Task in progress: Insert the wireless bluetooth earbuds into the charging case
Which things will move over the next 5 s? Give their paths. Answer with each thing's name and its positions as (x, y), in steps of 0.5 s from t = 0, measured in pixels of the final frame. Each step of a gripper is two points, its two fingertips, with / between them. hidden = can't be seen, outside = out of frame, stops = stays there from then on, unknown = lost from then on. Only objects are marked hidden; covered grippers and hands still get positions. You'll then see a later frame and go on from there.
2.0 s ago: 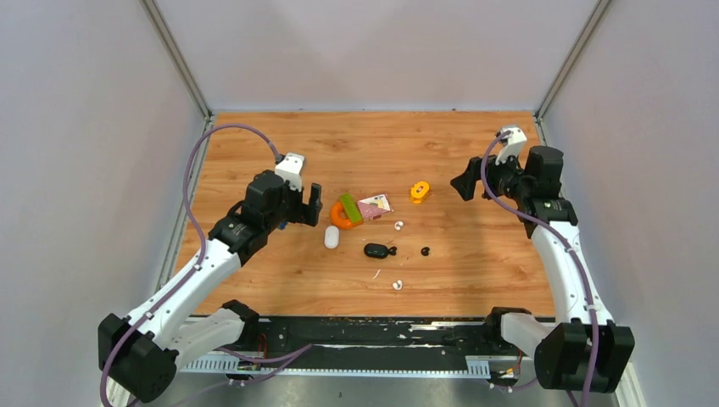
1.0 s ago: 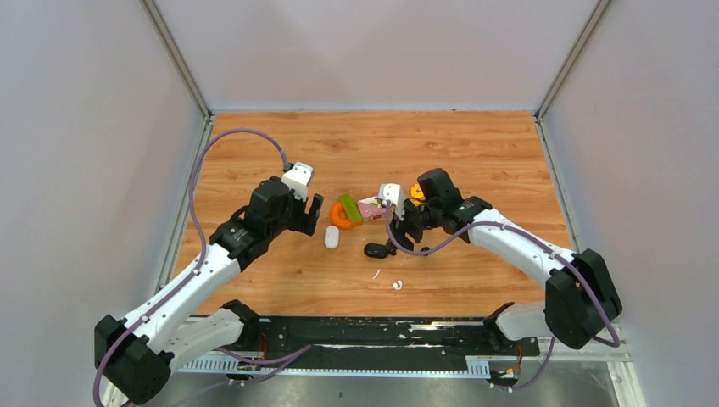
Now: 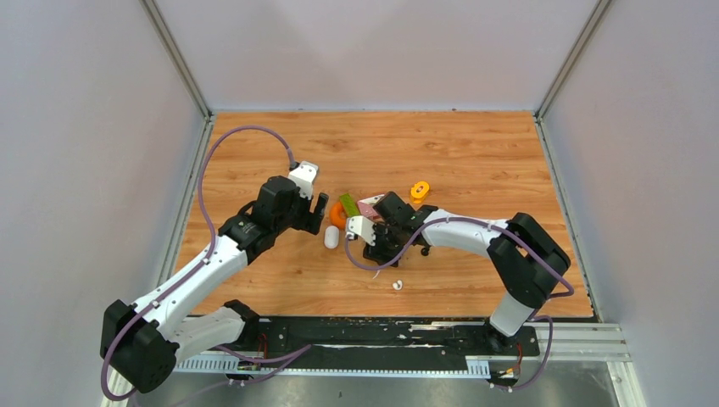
black charging case: (376, 251) (374, 251) (376, 219) (372, 228) (370, 231) (369, 232) (370, 255) (377, 263) stops
robot's left gripper: (296, 205)/(322, 215) (297, 205)/(323, 216) (339, 220)/(355, 226) (365, 223)/(372, 229) (373, 230)/(378, 234) (379, 234)/(381, 235) (367, 252)/(369, 256) (374, 260)/(375, 267) (374, 258)/(376, 265) (376, 259)/(377, 266) (379, 255)/(382, 268)
robot's right gripper: (380, 263)/(381, 248) (378, 261)/(379, 249) (387, 228)/(389, 213) (388, 240)/(389, 225) (386, 243)/(386, 228) (386, 243)/(386, 229) (394, 237)/(397, 211) (389, 257)/(387, 242) (384, 266)/(381, 255) stops

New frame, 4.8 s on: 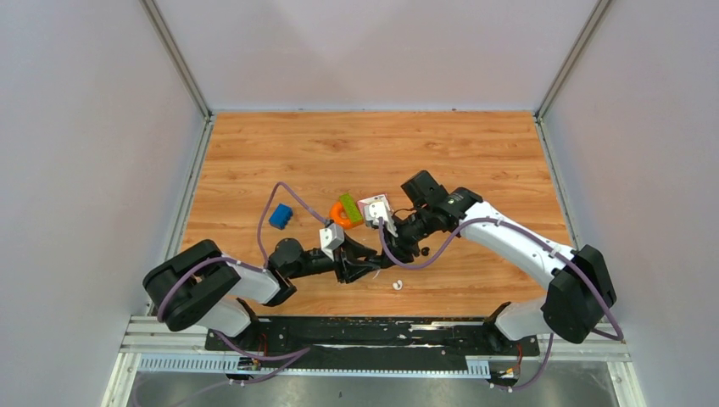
robot's left gripper: (377, 254)/(380, 266) (380, 259)/(382, 267) (381, 261)/(383, 268) (382, 267)/(383, 275) (382, 263)/(384, 270) (383, 264)/(384, 271) (384, 267)/(385, 274) (384, 265)/(385, 273) (380, 263)/(381, 270) stops
robot's right gripper: (383, 265)/(382, 258) (385, 263)/(383, 255) (385, 264)/(384, 253) (386, 261)/(384, 245) (387, 271)/(384, 251) (387, 266)/(385, 248) (387, 260)/(386, 243) (411, 228)/(411, 208) (418, 230)/(421, 223) (419, 229)/(417, 220) (420, 239)/(416, 229)

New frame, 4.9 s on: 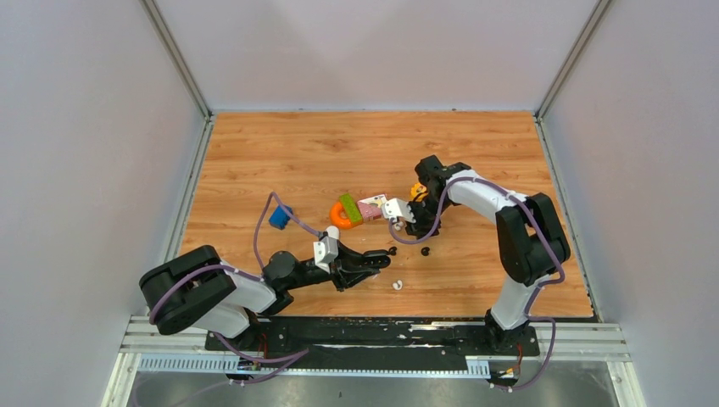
robot's right gripper: (419, 239)/(415, 228) (426, 247)/(421, 237) (429, 253)/(424, 243) (430, 257)/(427, 251) (431, 258)/(430, 255) (432, 251)/(432, 249) (433, 241)/(435, 237) (434, 227)/(435, 220) (432, 238)/(432, 231) (433, 242)/(432, 234) (435, 250)/(433, 244)

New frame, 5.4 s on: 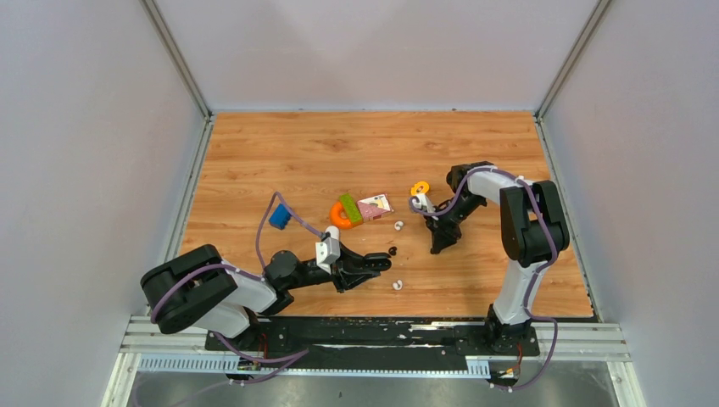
black earbud: (435, 248) (431, 246) (414, 250) (399, 264) hidden hidden hidden hidden hidden hidden hidden
robot's right gripper: (434, 252)/(433, 249) (436, 244)/(436, 243) (412, 260)/(411, 258) (399, 265)/(399, 263) (396, 270)/(395, 268) (393, 270)/(392, 268) (390, 267)/(390, 265) (391, 267)/(391, 265) (392, 268)/(391, 266) (393, 271)/(391, 263) (402, 258)/(401, 252)

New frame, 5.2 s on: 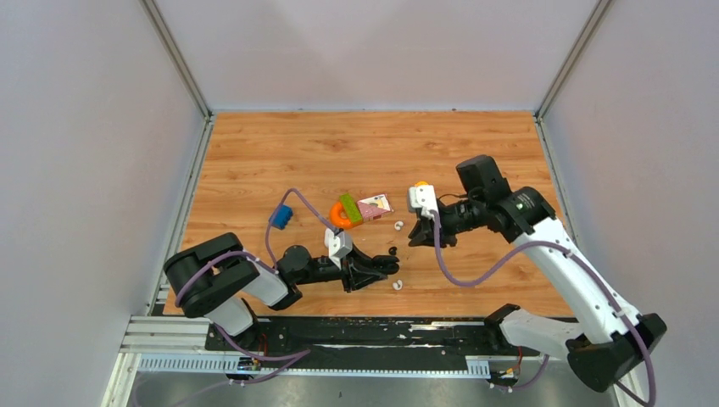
black charging case: (386, 264) (375, 252) (367, 245) stops
black earbud: (392, 251) (392, 251) (392, 251) (392, 251) hidden (403, 236) stops
robot's left gripper: (386, 268)/(387, 275) (374, 254)/(376, 261) stops
robot's right gripper: (409, 243)/(409, 238) (404, 239)/(404, 235) (394, 251)/(396, 243) (390, 253)/(393, 243) (396, 246)/(399, 236) (411, 232)/(415, 224) (407, 228)/(409, 222) (405, 231)/(407, 226) (405, 232)/(407, 226) (405, 237)/(407, 232) (403, 238)/(404, 234)

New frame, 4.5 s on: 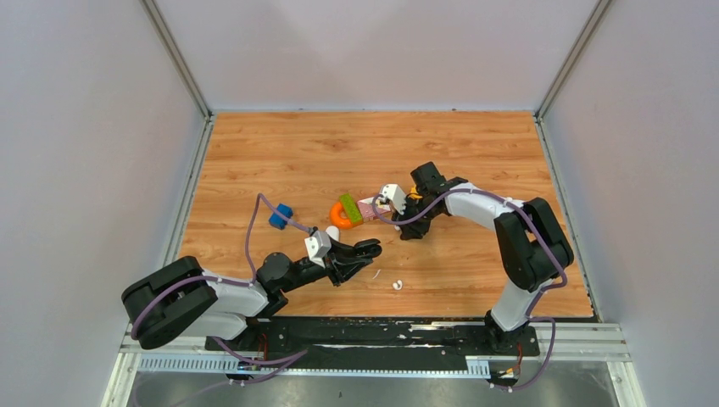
black charging case: (368, 248) (368, 248) (368, 248) (368, 248) (368, 249) (370, 251) (376, 257) (380, 260) stops
black earbud: (403, 237) (402, 239) (402, 239) (402, 239) (401, 239) (401, 234) (394, 247) (386, 256) hidden hidden hidden
robot's left gripper: (369, 252)/(372, 259) (369, 252)/(372, 259) (369, 252)/(372, 259) (369, 252)/(372, 259) (369, 253)/(372, 259) (370, 254)/(373, 260) (375, 258)/(377, 265) (381, 264)/(382, 270) stops
robot's right gripper: (405, 237)/(407, 232) (403, 238)/(404, 234) (403, 239)/(404, 234) (403, 238)/(404, 234) (401, 239)/(401, 237) (406, 225)/(406, 223) (400, 245)/(400, 243) (384, 258)/(384, 257) (379, 256)/(379, 254) stops

